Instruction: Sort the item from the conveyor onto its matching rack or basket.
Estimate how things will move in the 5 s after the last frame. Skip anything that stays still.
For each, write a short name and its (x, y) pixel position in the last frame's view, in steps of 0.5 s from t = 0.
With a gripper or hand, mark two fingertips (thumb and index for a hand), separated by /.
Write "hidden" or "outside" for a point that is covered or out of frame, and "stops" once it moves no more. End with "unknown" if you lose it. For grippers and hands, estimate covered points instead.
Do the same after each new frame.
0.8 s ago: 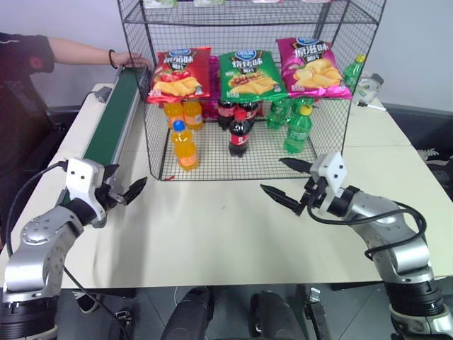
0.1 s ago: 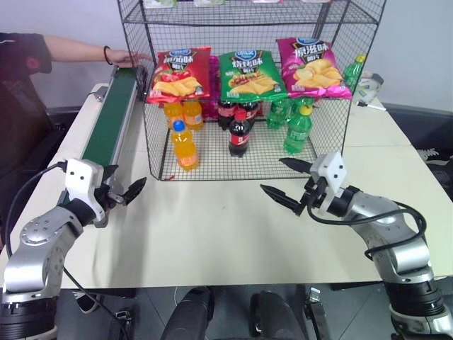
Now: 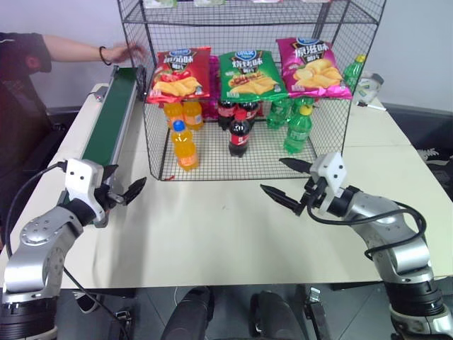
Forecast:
orange soda bottle with blue cap: (184, 147) (184, 147) (184, 147) (173, 142) (130, 106) (97, 65) (100, 79) (102, 93) (95, 109) (88, 125) (79, 144)
left gripper: (118, 165)/(147, 177) (117, 162)/(146, 174) (115, 161)/(144, 172) (113, 160)/(143, 171) (109, 160)/(139, 170) (103, 161)/(135, 170) (100, 161)/(131, 169) (96, 160)/(128, 168) (62, 165)/(99, 165) (41, 170)/(82, 165) (41, 169)/(83, 163)
right gripper: (260, 184)/(279, 159) (258, 183)/(277, 159) (257, 182)/(276, 157) (255, 179)/(274, 154) (253, 178)/(272, 152) (253, 177)/(272, 152) (252, 176)/(271, 150) (251, 174)/(270, 149) (249, 175)/(268, 150) stops
human hand: (133, 59)/(146, 54) outside outside (159, 120)/(175, 126) (105, 80)/(122, 78) (73, 40)/(91, 41) outside outside outside outside outside

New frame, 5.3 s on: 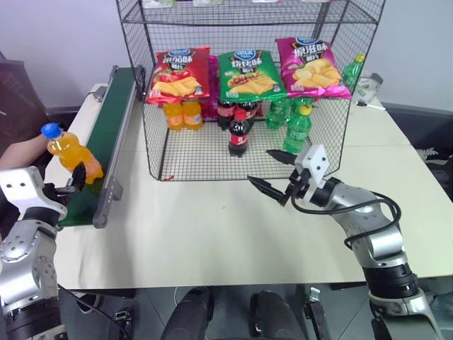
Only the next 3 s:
orange soda bottle with blue cap: (74, 155) (65, 174) (88, 144) (146, 145) (180, 148) (186, 146) (185, 147)
left gripper: (42, 169)/(82, 161) (45, 167)/(77, 160) (69, 141)/(105, 135) (131, 137)/(160, 138) (169, 140)/(191, 141) (170, 135)/(197, 137) (156, 132)/(183, 140)
right gripper: (247, 176)/(266, 151) (247, 176)/(265, 151) (246, 178)/(264, 152) (243, 185)/(261, 159) (239, 193)/(258, 168) (238, 193)/(258, 167) (239, 189)/(258, 162)

